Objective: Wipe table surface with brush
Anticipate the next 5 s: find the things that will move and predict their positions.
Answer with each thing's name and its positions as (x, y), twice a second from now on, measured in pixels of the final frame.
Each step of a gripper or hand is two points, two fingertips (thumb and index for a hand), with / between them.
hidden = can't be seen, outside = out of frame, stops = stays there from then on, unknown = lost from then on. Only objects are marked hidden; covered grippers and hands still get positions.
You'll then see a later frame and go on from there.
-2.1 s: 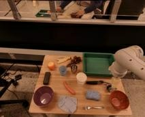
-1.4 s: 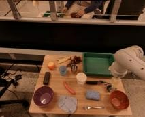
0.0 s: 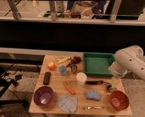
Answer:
human hand on the left: (69, 17)/(67, 18) (67, 17)/(65, 17) (65, 17)/(62, 17) (64, 11)/(61, 11) (68, 12)/(65, 13) (61, 13)/(58, 13) (58, 11)/(56, 11) (51, 10)/(49, 10) (54, 11)/(52, 11) (59, 12)/(56, 13) (57, 12)/(54, 13)
robot's right gripper: (113, 85)/(109, 69) (113, 85)/(109, 69) (113, 85)/(109, 69) (111, 85)/(108, 69) (107, 84)/(105, 68) (104, 85)/(102, 69) (101, 87)/(98, 72) (97, 88)/(95, 74) (96, 89)/(95, 74) stops

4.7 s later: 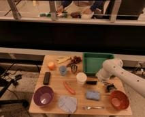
black-handled brush: (102, 85) (102, 85) (102, 85) (102, 85) (102, 85) (102, 85) (101, 86) (101, 86) (101, 85) (102, 81) (103, 79)
human hand on the left: (61, 13)/(58, 13) (54, 12)/(51, 13) (47, 12)/(44, 13) (54, 12)/(51, 13) (55, 12)/(53, 12) (53, 12)/(51, 13) (54, 14)/(52, 15) (57, 15)/(55, 16) (60, 14)/(57, 15) (58, 13)/(56, 14) (61, 15)/(58, 15)
robot's right gripper: (96, 88)/(95, 75) (96, 88)/(95, 75) (98, 88)/(95, 75) (99, 88)/(95, 76) (99, 88)/(96, 75) (98, 86)/(96, 77) (97, 85)/(96, 79) (97, 83)/(96, 81) (97, 81)/(97, 79) (99, 77)/(98, 75) (101, 75)/(100, 72)

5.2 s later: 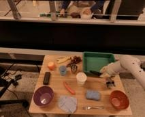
black-handled brush: (103, 78) (100, 75) (96, 74) (95, 76) (96, 80) (98, 80) (100, 78) (96, 74) (95, 75) (95, 78) (98, 80)
human hand on the left: (63, 15)/(61, 15) (53, 16)/(49, 16) (53, 13)/(51, 13) (56, 11)/(54, 12) (48, 12)/(45, 13) (49, 15)/(46, 16) (61, 15)/(58, 16) (45, 14)/(42, 15) (46, 12)/(43, 13) (51, 9)/(49, 10) (49, 12)/(46, 13)
robot's right gripper: (100, 74)/(100, 71) (97, 71)/(97, 68) (93, 70)/(93, 67) (92, 72)/(92, 70) (94, 76)/(94, 74) (96, 76)/(96, 74) (97, 74)/(97, 72) (94, 69)/(94, 67) (93, 71)/(93, 68) (92, 74)/(92, 71) (96, 75)/(96, 73)

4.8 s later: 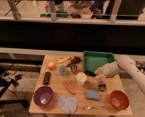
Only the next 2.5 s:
black-handled brush: (96, 80) (100, 80) (99, 77) (97, 77) (97, 78) (100, 79)
human hand on the left: (48, 10)/(46, 10) (50, 17)/(46, 17) outside outside outside (62, 10)/(60, 11)
human hand on the right: (82, 12)/(84, 14) (82, 12)/(84, 14) (82, 12)/(85, 14) (83, 12)/(85, 14) (84, 12)/(86, 14) (86, 11)/(87, 13)
robot's right gripper: (94, 75)/(94, 73) (98, 75)/(98, 73) (96, 72)/(96, 70) (93, 71)/(93, 69) (94, 73)/(94, 71) (98, 75)/(98, 73)

